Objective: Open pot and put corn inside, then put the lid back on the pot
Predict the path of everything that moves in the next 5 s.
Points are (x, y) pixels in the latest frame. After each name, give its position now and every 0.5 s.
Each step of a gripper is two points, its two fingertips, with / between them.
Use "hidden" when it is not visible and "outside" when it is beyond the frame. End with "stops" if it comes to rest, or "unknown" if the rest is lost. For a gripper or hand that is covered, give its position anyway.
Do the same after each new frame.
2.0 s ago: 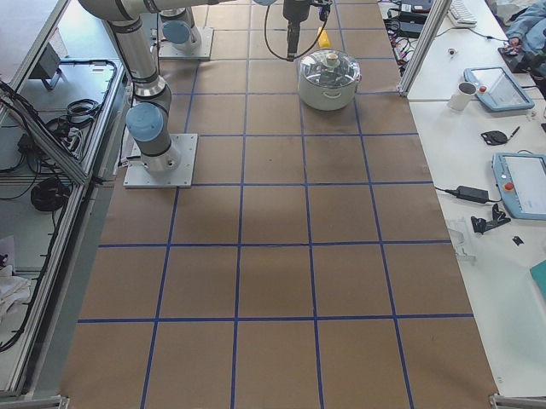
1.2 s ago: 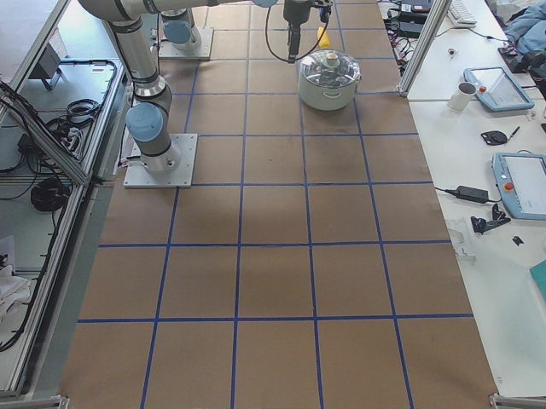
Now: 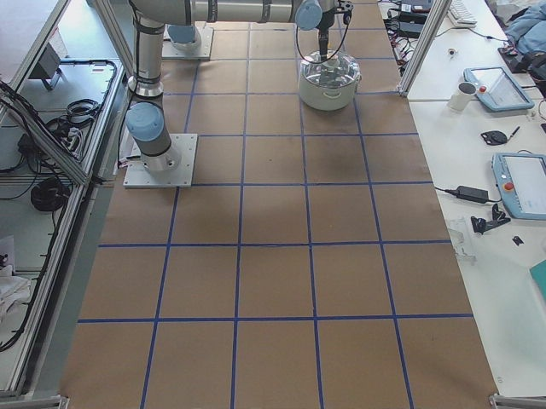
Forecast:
glass pot lid: (330, 68) (330, 68) (330, 68) (330, 68) (330, 68) (330, 68) (329, 67) (322, 59) (315, 51) (301, 56) (292, 61)
yellow corn cob: (323, 38) hidden hidden hidden hidden hidden hidden hidden (335, 17) (333, 40) (331, 60)
robot's left gripper: (327, 11)/(312, 17) (328, 27)/(312, 30) (330, 33)/(314, 36) (330, 38)/(313, 40) (328, 40)/(312, 42) (325, 42)/(315, 43) (327, 32)/(320, 34) (332, 14)/(325, 16) (336, 22)/(329, 25) (338, 39)/(332, 42) (332, 62)/(325, 65)
robot's right gripper: (324, 49)/(324, 63) (330, 50)/(329, 65) (331, 54)/(332, 69) (331, 56)/(333, 69) (330, 55)/(332, 69) (330, 60)/(331, 67) (332, 52)/(334, 60) (325, 39)/(327, 47) (311, 38)/(313, 47) (293, 45)/(295, 54) (293, 47)/(295, 57)

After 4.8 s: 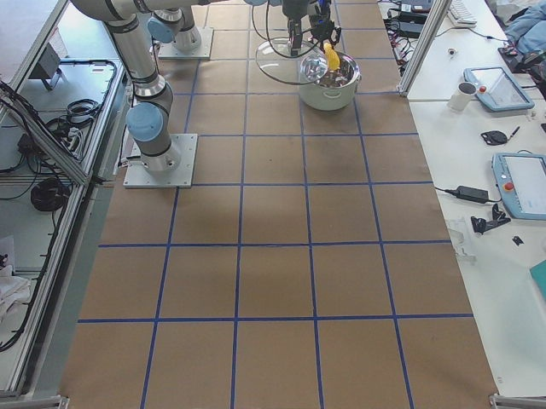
glass pot lid: (292, 60) (292, 61) (293, 61) (296, 62) (303, 62) (316, 60) (329, 58) (331, 60) (330, 64) stops
yellow corn cob: (331, 56) (330, 66) (329, 75) stops
robot's left gripper: (334, 56)/(327, 59) (330, 68)/(323, 71) (333, 68)/(320, 73) (339, 53)/(319, 62) (335, 21)/(317, 31) outside/(315, 8) outside outside outside outside outside
robot's right gripper: (293, 47)/(295, 56) (293, 48)/(295, 57) (293, 48)/(295, 57) (293, 48)/(295, 57) (302, 47)/(304, 56) (321, 50)/(324, 58) (330, 48)/(332, 56) (331, 51)/(332, 59) (330, 54)/(331, 62) (329, 58)/(330, 66) (328, 58)/(329, 66)

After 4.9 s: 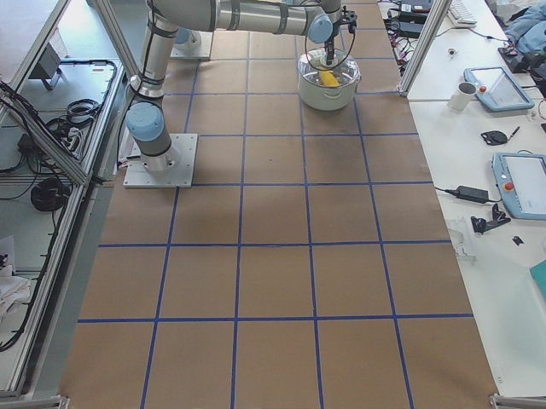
robot's right gripper: (328, 58)/(329, 66) (327, 59)/(328, 67) (329, 58)/(331, 66) (330, 58)/(332, 66) (330, 60)/(332, 68) (329, 55)/(332, 69) (324, 42)/(327, 57) (301, 48)/(303, 65) (294, 54)/(296, 71) stops

